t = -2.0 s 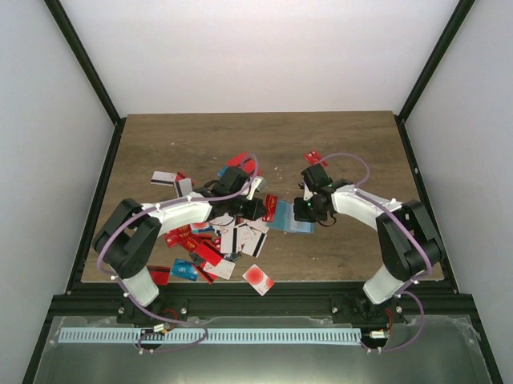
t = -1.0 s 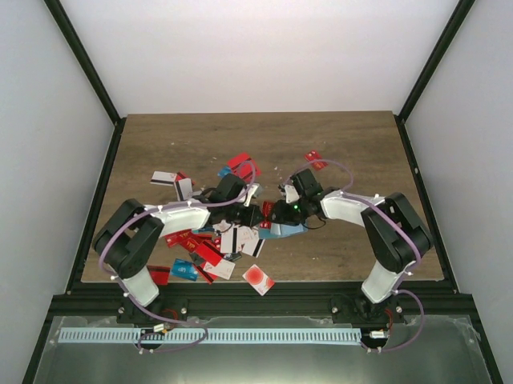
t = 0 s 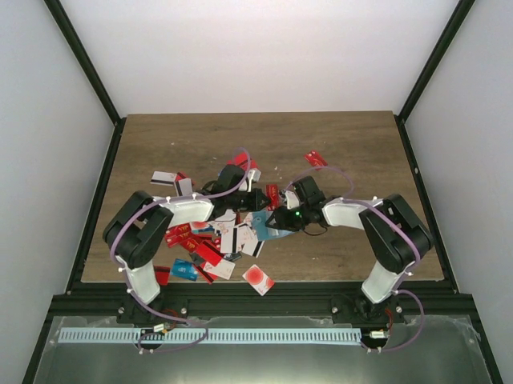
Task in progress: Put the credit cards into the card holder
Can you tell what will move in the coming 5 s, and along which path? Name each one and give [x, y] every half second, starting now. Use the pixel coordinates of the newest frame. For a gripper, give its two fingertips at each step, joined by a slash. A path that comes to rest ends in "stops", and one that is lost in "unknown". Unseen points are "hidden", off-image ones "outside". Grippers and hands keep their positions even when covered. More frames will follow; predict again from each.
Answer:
red VIP credit card: [273, 198] [273, 204] [273, 211] [273, 217] [270, 225] [271, 231] [270, 230] [268, 227] [265, 223] [262, 219] [261, 218]
blue card holder: [275, 223] [276, 223] [278, 223] [278, 224] [277, 225] [277, 226] [274, 225] [269, 224] [263, 223] [256, 221] [254, 220]
robot's left gripper: [270, 201]/[270, 201] [271, 206]/[271, 206] [270, 214]/[270, 214] [270, 222]/[270, 222] [267, 230]/[267, 230] [267, 233]/[267, 233] [270, 232]/[270, 232] [267, 228]/[267, 228] [262, 225]/[262, 225] [259, 220]/[259, 220] [257, 220]/[257, 220]
robot's right gripper: [266, 225]/[275, 226] [270, 217]/[281, 218] [291, 217]/[307, 221] [290, 220]/[303, 223] [292, 220]/[303, 222] [292, 220]/[303, 222] [291, 220]/[302, 222] [290, 225]/[298, 226] [281, 227]/[288, 228] [274, 230]/[280, 231] [270, 229]/[275, 229]

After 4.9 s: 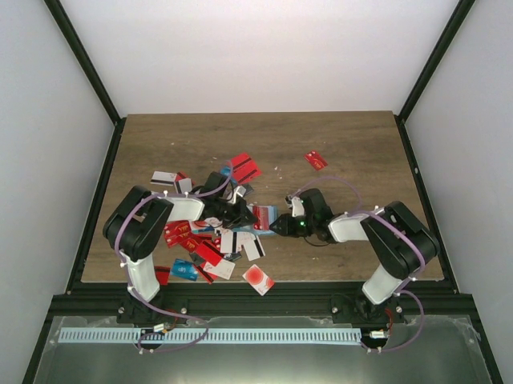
robot's left gripper: [257, 220]/[257, 220] [259, 221]/[259, 221] [260, 221]/[260, 221] [260, 220]/[260, 220] [264, 220]/[264, 220] [259, 223]/[268, 220] [250, 220]/[259, 218] [257, 215]/[257, 215] [259, 218]/[259, 218] stops
robot's right gripper: [270, 229]/[275, 230] [270, 228]/[279, 229] [283, 226]/[289, 226] [281, 222]/[285, 222] [279, 222]/[283, 222] [280, 221]/[283, 221] [281, 221]/[285, 221] [283, 214]/[289, 215] [278, 214]/[287, 215] [270, 217]/[279, 219] [270, 220]/[279, 222]

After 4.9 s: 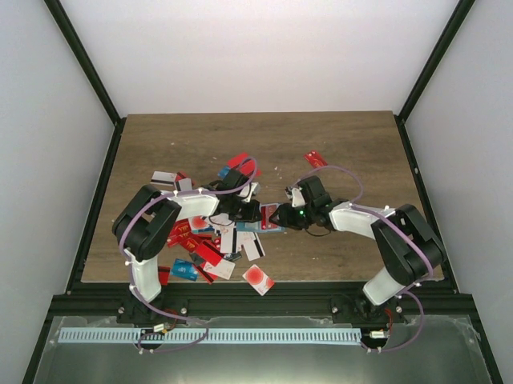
robot's left gripper: [261, 218]/[261, 218] [262, 218]/[262, 218] [262, 218]/[262, 218] [262, 219]/[262, 219] [263, 219]/[263, 219] [262, 220]/[262, 220] [257, 214]/[257, 214] [234, 218]/[234, 218] [228, 221]/[230, 221] [239, 254]/[243, 255] [244, 264]/[247, 265]
robot's right gripper: [270, 219]/[279, 221] [271, 219]/[280, 221] [272, 220]/[280, 222] [272, 220]/[280, 222] [270, 220]/[278, 222] [263, 216]/[270, 218] [257, 213]/[265, 215] [239, 212]/[247, 213] [238, 207]/[246, 207] [260, 254]/[269, 253] [266, 287]/[276, 288]

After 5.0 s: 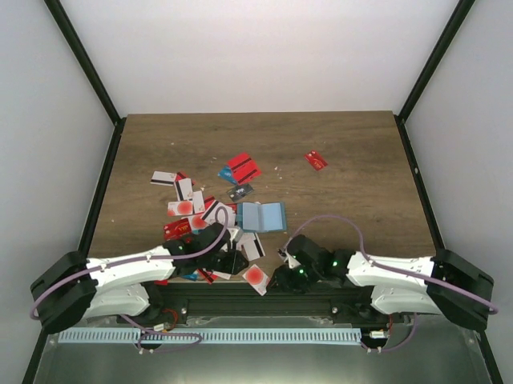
white card with red circles: [258, 280] [258, 280] [258, 280] [258, 278] [263, 252] [269, 204] [265, 185] [260, 166] [259, 172] [264, 183] [267, 186]
robot's left gripper: [245, 264]/[248, 265] [250, 265]/[253, 266] [249, 269]/[252, 270] [248, 269]/[251, 269] [239, 219]/[247, 220] [238, 189]/[246, 187] [253, 175]/[258, 175] [260, 169]/[260, 169] [259, 179]/[259, 179] [263, 191]/[263, 191] [266, 194]/[266, 194]
robot's right gripper: [267, 289]/[277, 291] [268, 286]/[278, 291] [263, 285]/[269, 289] [263, 283]/[263, 283] [269, 258]/[269, 259] [273, 204]/[273, 204] [270, 174]/[270, 174] [266, 172]/[266, 173] [284, 169]/[288, 170] [276, 185]/[277, 184] [272, 189]/[272, 189]

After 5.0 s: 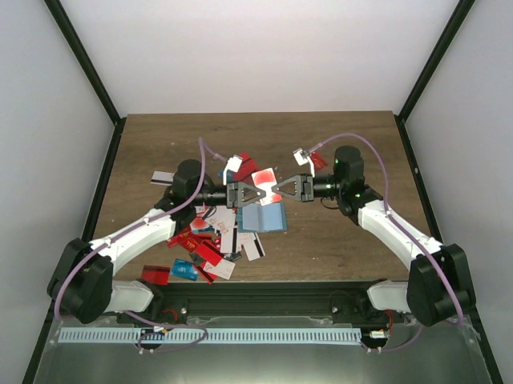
white card with red circles: [267, 186] [271, 197] [273, 208] [270, 214] [267, 215] [265, 215] [262, 215] [260, 215] [258, 214] [256, 213] [254, 214]
robot's left gripper: [266, 194]/[266, 194] [254, 197]/[259, 198] [246, 210]/[247, 210] [245, 213]/[246, 213] [243, 214]/[244, 214] [243, 214]/[243, 214] [243, 214]/[243, 214] [240, 214]/[241, 214] [241, 215]/[241, 215] [240, 216]/[241, 216] [236, 213]/[238, 213]
robot's right gripper: [272, 189]/[272, 189] [275, 198]/[275, 198] [277, 213]/[277, 214] [272, 214]/[272, 214] [269, 216]/[270, 216] [269, 217]/[270, 217] [266, 217]/[267, 218] [262, 216]/[263, 217] [260, 214]/[260, 215] stops

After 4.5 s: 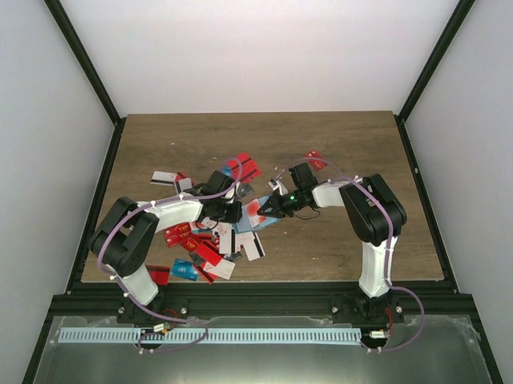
white card with red circles: [256, 213] [254, 214] [252, 215] [250, 217] [250, 217] [250, 217] [250, 217] [250, 217] [248, 217] stops
robot's left gripper: [241, 216]/[241, 216] [235, 213]/[237, 213] [233, 222]/[233, 222] [233, 222]/[234, 222] [234, 221]/[234, 221] [234, 221]/[234, 221] [234, 221]/[234, 221] [234, 221]/[234, 221] [234, 221]/[234, 221] [234, 221]/[234, 221] [229, 223]/[233, 223]
robot's right gripper: [258, 214]/[258, 214] [258, 215]/[258, 215] [258, 215]/[258, 215] [253, 218]/[253, 218] [250, 217]/[255, 218] [256, 213]/[264, 214] [255, 209]/[256, 208] [257, 213]/[257, 213] [252, 215]/[252, 215] stops

